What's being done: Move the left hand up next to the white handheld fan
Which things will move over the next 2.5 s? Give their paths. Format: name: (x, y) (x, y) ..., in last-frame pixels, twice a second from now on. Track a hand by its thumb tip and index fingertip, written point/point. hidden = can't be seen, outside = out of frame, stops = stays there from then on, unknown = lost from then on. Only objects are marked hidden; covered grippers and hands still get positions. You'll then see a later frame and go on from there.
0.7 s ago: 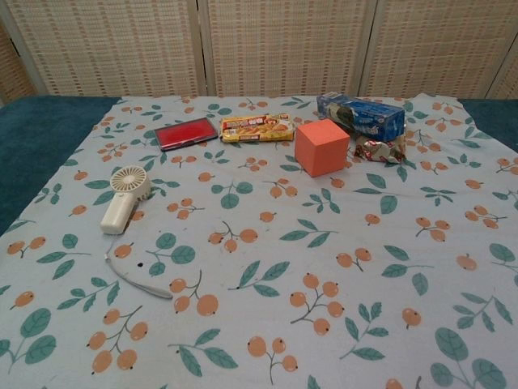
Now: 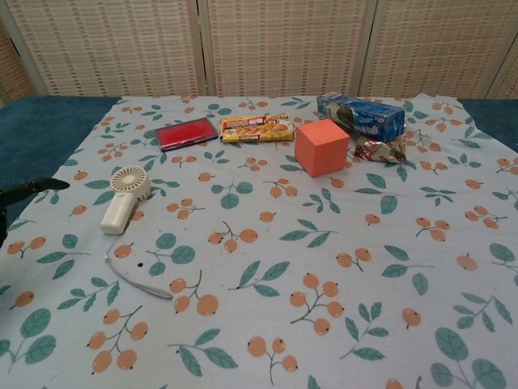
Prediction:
left robot hand: (4, 216)/(70, 186) (53, 216)/(105, 190) (66, 215)/(116, 190) (71, 216)/(119, 193) (72, 217)/(121, 192) (74, 220)/(122, 195)

